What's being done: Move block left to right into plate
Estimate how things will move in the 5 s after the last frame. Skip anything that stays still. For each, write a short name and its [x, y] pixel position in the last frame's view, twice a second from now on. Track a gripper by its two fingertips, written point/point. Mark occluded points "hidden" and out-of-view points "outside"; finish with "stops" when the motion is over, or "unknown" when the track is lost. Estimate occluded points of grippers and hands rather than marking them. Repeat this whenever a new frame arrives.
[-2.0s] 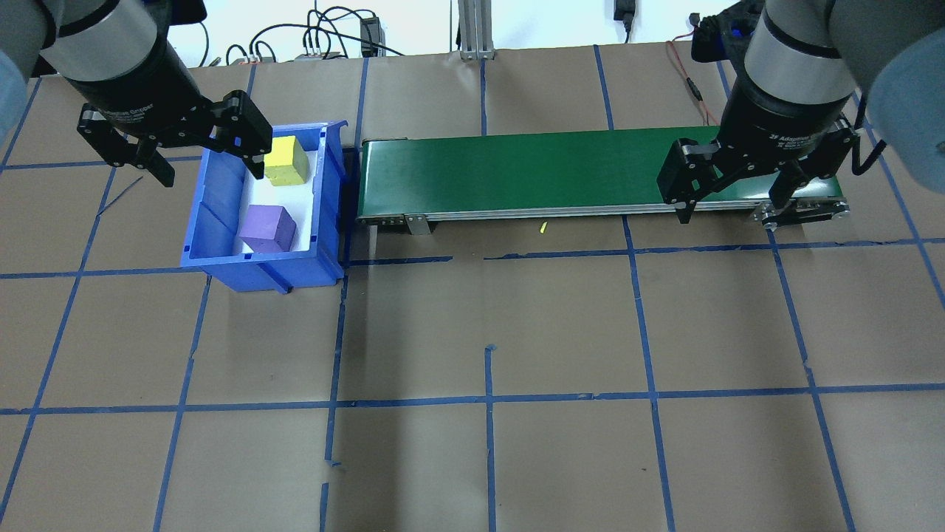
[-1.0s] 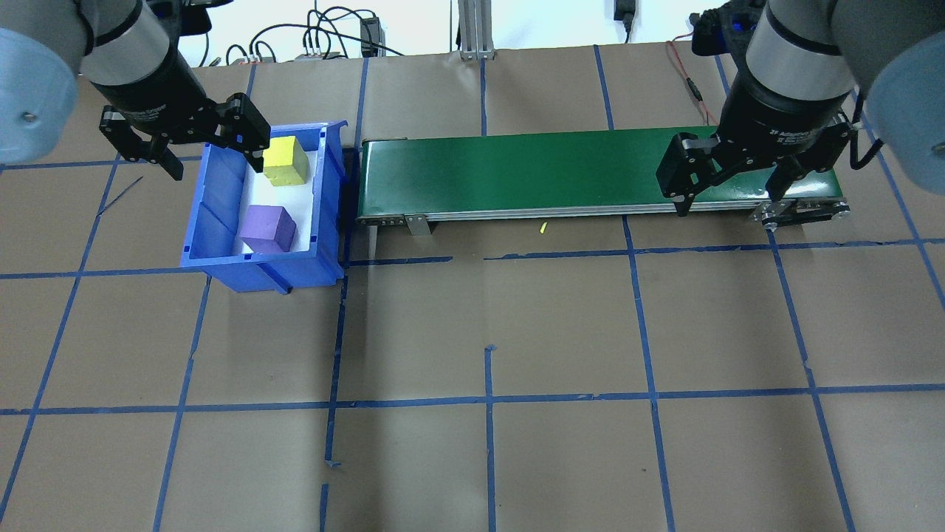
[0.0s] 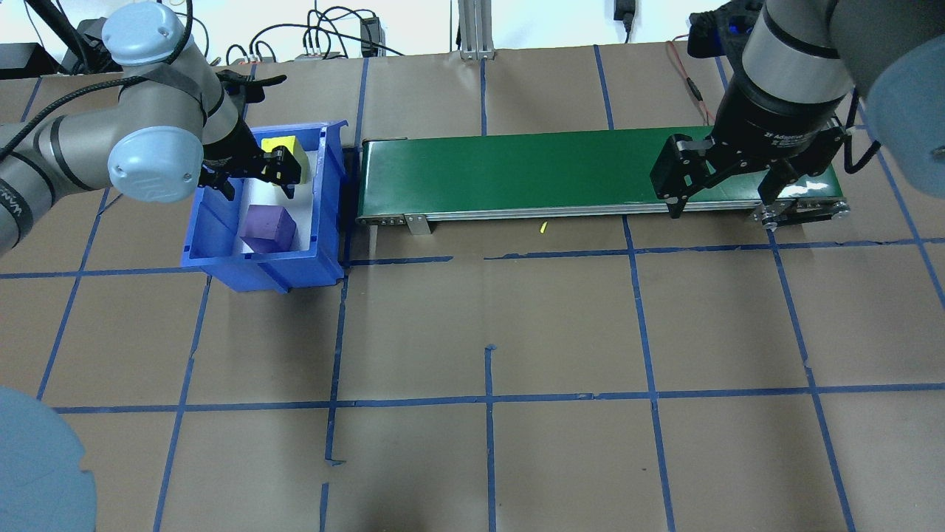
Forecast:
purple block: [267, 228] [267, 228] [267, 225] [259, 194] [265, 138] [338, 122] [395, 138] [409, 161] [421, 171] [438, 170] [458, 169]
robot's left gripper: [234, 194]/[290, 193] [241, 212]/[294, 212] [270, 224]/[286, 224] [253, 195]/[271, 195] [248, 127]/[267, 124] [338, 111]/[356, 108] [391, 128]/[410, 125] [388, 154]/[433, 148] [387, 159]/[440, 153] [346, 136]/[402, 128] [251, 126]/[307, 121]
robot's right gripper: [676, 211]/[762, 199] [669, 223]/[753, 212] [665, 226]/[748, 215] stops

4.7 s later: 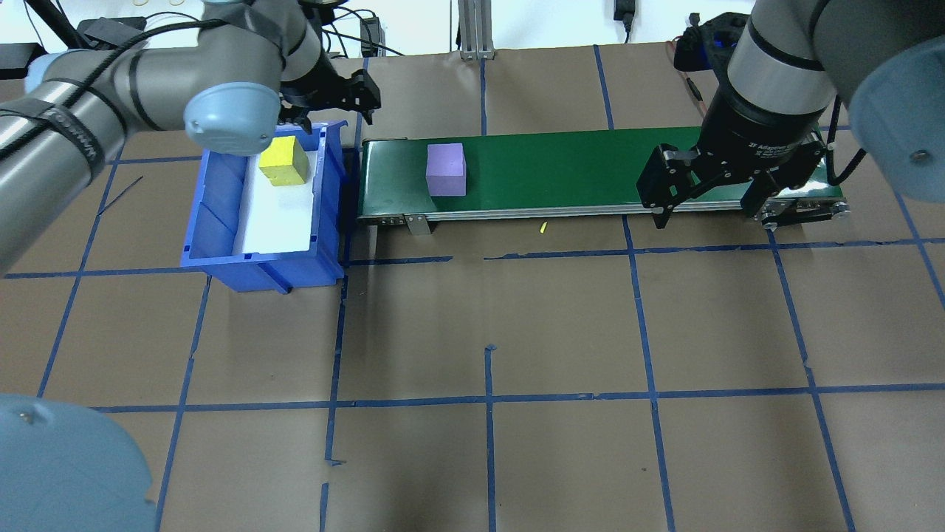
purple block: [446, 170] [470, 169] [491, 168] [508, 167] [523, 167] [546, 166] [571, 165] [592, 165] [608, 166] [796, 170] hidden
yellow block: [285, 160] [285, 160] [285, 160] [282, 159] [273, 149] [309, 136] [388, 144] [406, 163] [409, 167] [436, 162] [455, 161]
robot's left gripper: [292, 128]/[348, 120] [241, 131]/[295, 126] [254, 154]/[300, 148] [279, 169]/[292, 167] [261, 145]/[276, 143] [313, 131]/[329, 128] [386, 150]/[403, 147] [385, 171]/[433, 164] [383, 159]/[435, 152] [356, 130]/[414, 120] [297, 140]/[359, 127]
robot's right gripper: [660, 222]/[743, 212] [658, 216]/[738, 207] [626, 180]/[697, 175] [579, 137]/[639, 140] [557, 127]/[610, 135] [555, 137]/[606, 148] [555, 146]/[606, 158] [579, 171]/[598, 174] [622, 167]/[637, 168] [781, 176]/[797, 174] outside

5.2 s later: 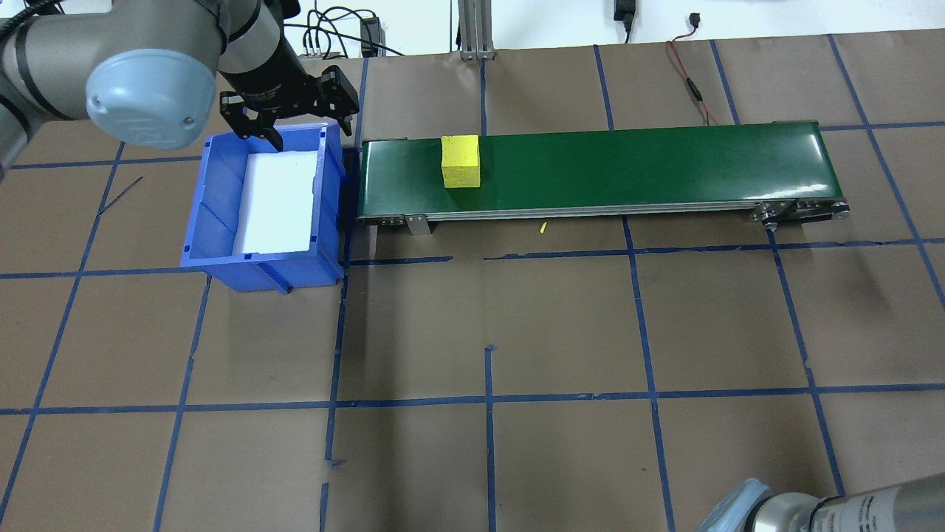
yellow block: [461, 161] [481, 160] [500, 160] [520, 158] [540, 158] [560, 157] [576, 156] [600, 155] [619, 156] [638, 157] [676, 144]
robot's left gripper: [277, 147]/[341, 133] [230, 151]/[302, 142] [216, 152]/[293, 142] [212, 148]/[290, 139] [210, 155]/[288, 146] [202, 154]/[282, 146] [188, 163]/[269, 155] stops
robot's right gripper: outside outside outside outside [885, 209]/[940, 199] [742, 146]/[797, 149] [659, 129]/[711, 142] [635, 132]/[686, 146] [604, 139]/[653, 155] [616, 164]/[635, 169] [662, 155]/[676, 156]

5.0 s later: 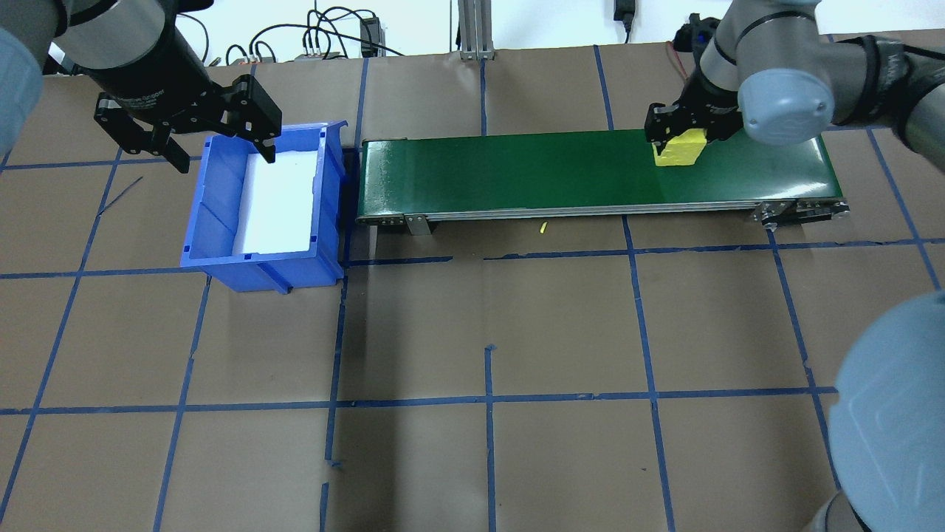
yellow block: [679, 142] [854, 214] hidden hidden hidden hidden hidden hidden hidden hidden hidden
robot's right gripper: [668, 155]/[682, 154] [825, 212]/[841, 209] outside outside outside outside outside [841, 194]/[911, 183] [711, 176]/[791, 173] [643, 183]/[724, 184] [638, 198]/[717, 199]

